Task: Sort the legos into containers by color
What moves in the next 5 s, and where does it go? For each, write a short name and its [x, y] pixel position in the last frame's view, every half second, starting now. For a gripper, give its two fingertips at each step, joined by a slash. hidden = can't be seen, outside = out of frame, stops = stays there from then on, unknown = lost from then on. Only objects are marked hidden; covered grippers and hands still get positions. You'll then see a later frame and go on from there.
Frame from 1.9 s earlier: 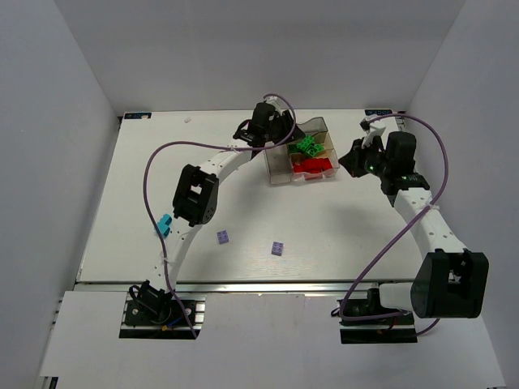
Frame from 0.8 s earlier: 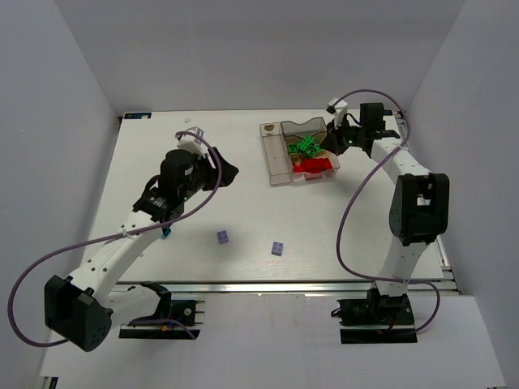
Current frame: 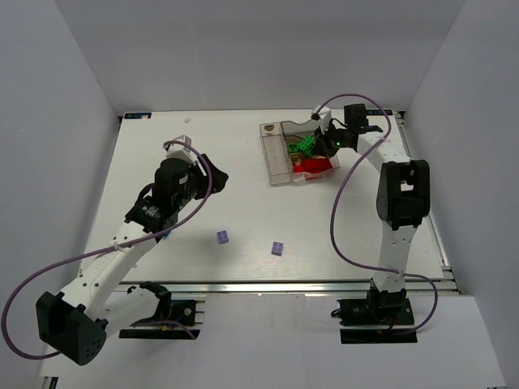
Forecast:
purple lego brick: [277, 249] [277, 249] [277, 249] [277, 249] [277, 249] [277, 249] [276, 247] [274, 243] [278, 204] [296, 122] [313, 117]
robot's left gripper: [210, 179]/[227, 175] [207, 183]/[224, 178] [207, 183]/[224, 178] [205, 185]/[223, 179] [189, 205]/[209, 190] [180, 223]/[198, 205] [180, 227]/[198, 208] [182, 227]/[199, 209] [186, 228]/[204, 210] [193, 227]/[212, 212] [197, 229]/[217, 214]
robot's right gripper: [313, 152]/[313, 152] [311, 150]/[311, 150] [316, 145]/[316, 145] [307, 142]/[311, 135] [303, 247]/[294, 224] [286, 252]/[277, 229] [277, 254]/[271, 235] [277, 247]/[276, 236] [272, 217]/[274, 208] [299, 115]/[307, 112] [313, 120]/[320, 119]

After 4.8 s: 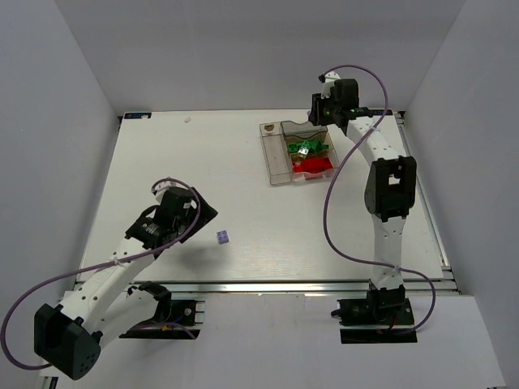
purple lego brick: [311, 116] [315, 118] [313, 130] stops
purple lego brick: [222, 237] [222, 237] [222, 237] [222, 237] [224, 237] [249, 191] hidden hidden hidden [291, 135] [291, 135]
robot's left gripper: [196, 227]/[215, 212] [200, 229]/[220, 214] [204, 229]/[225, 215] [212, 233]/[229, 223] [215, 241]/[232, 236] [242, 199]/[251, 196] [297, 117]/[305, 115] [291, 120]/[299, 118] [286, 121]/[298, 118] [285, 121]/[297, 119] [207, 125]/[219, 116]
robot's right gripper: [311, 119]/[318, 117] [315, 121]/[322, 119] [311, 128]/[324, 125] [313, 129]/[321, 125] [309, 153]/[317, 145] [322, 155]/[322, 155] [331, 169]/[331, 169] [330, 177]/[330, 177] [330, 176]/[330, 176] [330, 176]/[330, 176] [304, 183]/[309, 173]

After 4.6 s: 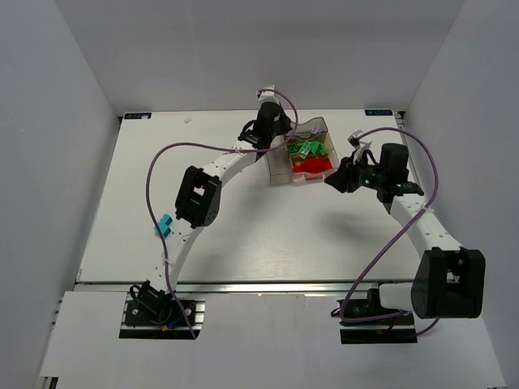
long teal lego brick: [163, 224] [163, 224] [163, 224] [163, 224] [165, 225] [166, 225] [187, 205] [233, 178] [253, 172] [250, 172] [236, 172]
small teal lego brick: [165, 231] [165, 231] [165, 231] [165, 231] [167, 231] [168, 230] [192, 208] [240, 179] [259, 174] [268, 169] [281, 158]
robot's left gripper: [287, 119]/[288, 119] [168, 157]/[184, 140] [141, 220]/[163, 207] [155, 226]/[177, 224] [154, 226]/[176, 226] [159, 221]/[173, 221] [176, 211]/[182, 210] [235, 159]/[241, 156] [253, 164]/[260, 161] [255, 164]/[261, 162] [237, 164]/[243, 162]
robot's right gripper: [325, 179]/[330, 176] [294, 182]/[294, 182] [288, 188]/[289, 186] [289, 190]/[290, 187] [289, 191]/[291, 189] [290, 193]/[292, 191] [286, 200]/[294, 184] [261, 186]/[265, 181] [255, 176]/[267, 174] [261, 175]/[267, 175] [273, 166]/[278, 166]

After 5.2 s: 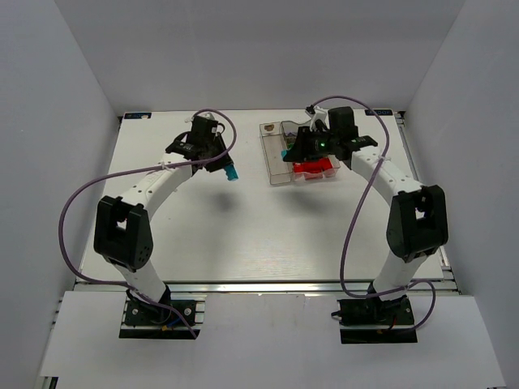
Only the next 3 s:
long teal lego brick: [231, 172] [238, 173] [249, 163] [265, 154] [277, 153] [274, 158] [271, 159]
small teal lego brick: [285, 154] [283, 151] [280, 159] [274, 173] stops
robot's left gripper: [226, 165]/[233, 163] [229, 168]/[235, 166] [247, 157]/[253, 155] [265, 143]/[270, 141] [273, 144]/[287, 141] [256, 143]/[277, 142] unknown
robot's right gripper: [284, 159]/[290, 158] [283, 156]/[290, 154] [280, 156]/[289, 151] [298, 150]/[298, 150] [306, 157]/[321, 149] [315, 149]/[332, 139] unknown

